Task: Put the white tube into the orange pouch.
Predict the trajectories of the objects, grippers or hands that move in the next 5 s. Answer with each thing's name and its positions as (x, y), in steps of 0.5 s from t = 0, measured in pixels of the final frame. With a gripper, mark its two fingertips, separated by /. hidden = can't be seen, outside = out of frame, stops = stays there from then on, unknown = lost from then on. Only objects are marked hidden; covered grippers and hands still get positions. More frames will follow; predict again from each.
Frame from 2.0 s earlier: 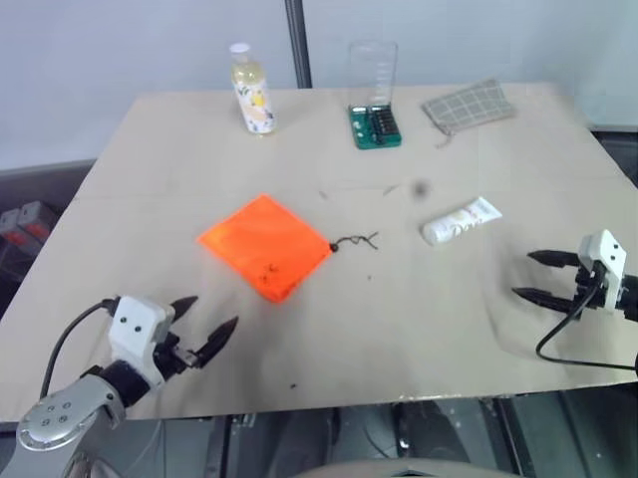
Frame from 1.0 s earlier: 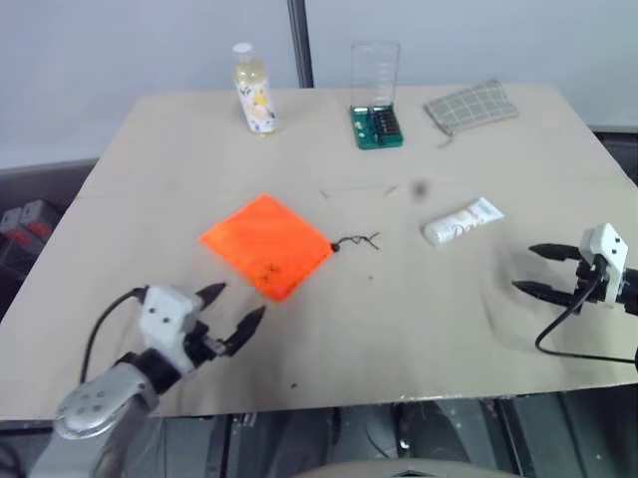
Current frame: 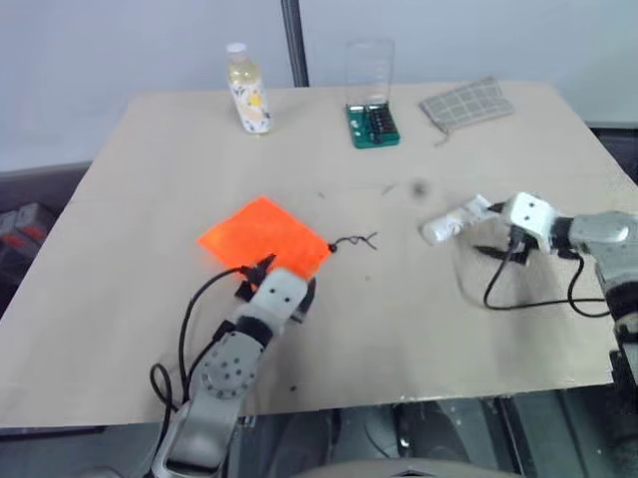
white tube: (461, 220) (453, 220) (447, 217) (462, 220) (468, 247) (477, 250) (481, 251) (481, 255) stops
left gripper: (275, 254)/(315, 277) (275, 268)/(313, 291) (266, 267)/(307, 290) (263, 264)/(305, 287) (265, 261)/(306, 287) (265, 261)/(304, 287) (267, 261)/(306, 286) (271, 251)/(309, 280) (268, 258)/(305, 286) (255, 249)/(293, 279) (271, 248)/(287, 264)
right gripper: (486, 208)/(473, 246) (461, 199)/(456, 230) (441, 211)/(437, 225) (456, 213)/(450, 225) (458, 239)/(452, 249) (475, 238)/(466, 259) (494, 237)/(478, 267) (495, 246)/(480, 273) stops

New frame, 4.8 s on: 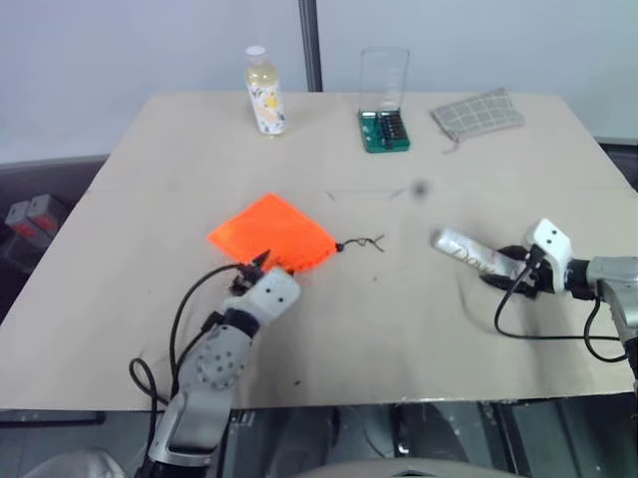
white tube: (481, 257) (480, 257) (470, 253) (459, 252) (384, 269) (335, 275) (328, 259) (338, 264) (315, 257) (335, 225) (334, 256)
orange drawstring pouch: (272, 238) (269, 236) (266, 240) (262, 243) (267, 241) (272, 242) (270, 256) (270, 258) (267, 265) (269, 263) (261, 260)
left gripper: (270, 250)/(293, 271) (271, 246)/(277, 255) (268, 255)/(274, 258) (268, 257)/(274, 258) (286, 257)/(291, 258) (294, 265)/(299, 267) (320, 273)/(325, 275) (325, 270)/(329, 272) (327, 274)/(331, 277) (326, 262)/(331, 264) (299, 240)/(302, 243)
right gripper: (496, 250)/(480, 277) (495, 251)/(478, 277) (487, 255)/(474, 273) (479, 259)/(468, 271) (410, 271)/(400, 284) (361, 272)/(354, 286) (355, 260)/(350, 273) (367, 261)/(362, 273) (340, 256)/(336, 268) (357, 232)/(350, 241) (363, 251)/(357, 264)

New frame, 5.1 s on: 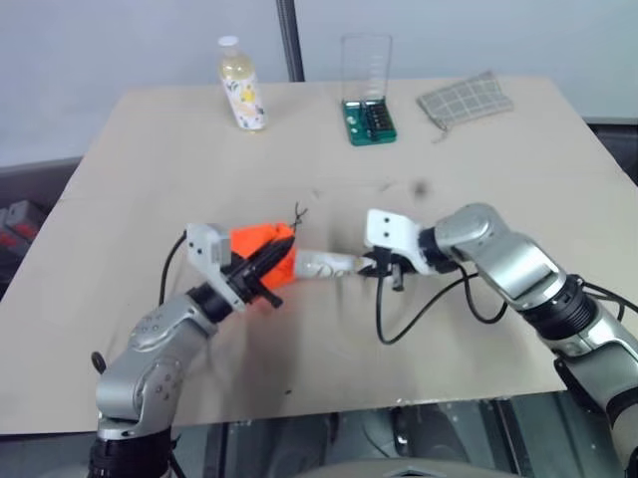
white tube: (332, 265) (318, 274) (303, 283) (294, 281) (301, 282) (303, 289) (304, 283) (296, 280) (290, 281) stops
orange drawstring pouch: (259, 259) (258, 262) (257, 265) (257, 266) (255, 273) (257, 279) (270, 271) (267, 269) (265, 274) stops
left gripper: (292, 236)/(295, 239) (273, 246)/(276, 249) (254, 255)/(257, 259) (240, 267)/(243, 271) (277, 301)/(280, 304) (294, 325)/(297, 328) (296, 312)/(300, 316) (292, 293)/(296, 297) (291, 306)/(294, 309) stops
right gripper: (363, 257)/(357, 272) (350, 267)/(345, 280) (337, 277)/(333, 288) (328, 278)/(324, 287) (334, 279)/(330, 288) (333, 289)/(329, 298) (324, 281)/(321, 286) (294, 270)/(292, 275) (327, 238)/(312, 253) (330, 244)/(318, 259) (326, 254)/(321, 261)

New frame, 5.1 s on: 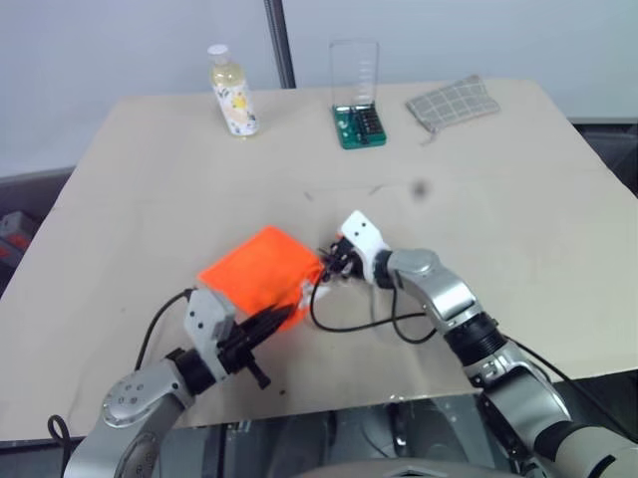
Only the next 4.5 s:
orange drawstring pouch: (264, 278) (266, 275) (296, 245) (333, 203) (362, 182) (362, 182) (362, 183) (359, 189) (357, 203) (384, 208)
left gripper: (292, 304)/(295, 307) (290, 294)/(294, 298) (254, 230)/(289, 251) (289, 69)/(329, 91) (323, 26)/(359, 54) (329, 40)/(365, 64) (345, 47)/(365, 61) (357, 104)/(366, 111) (354, 170)/(365, 186) (319, 226)/(344, 264)
right gripper: (325, 255)/(322, 261) (333, 239)/(331, 243) (340, 97)/(338, 102) (342, 0)/(339, 0) (303, 0)/(301, 3) (303, 0)/(301, 2) (306, 0)/(304, 1) (328, 0)/(325, 0) outside (452, 116)/(427, 137)

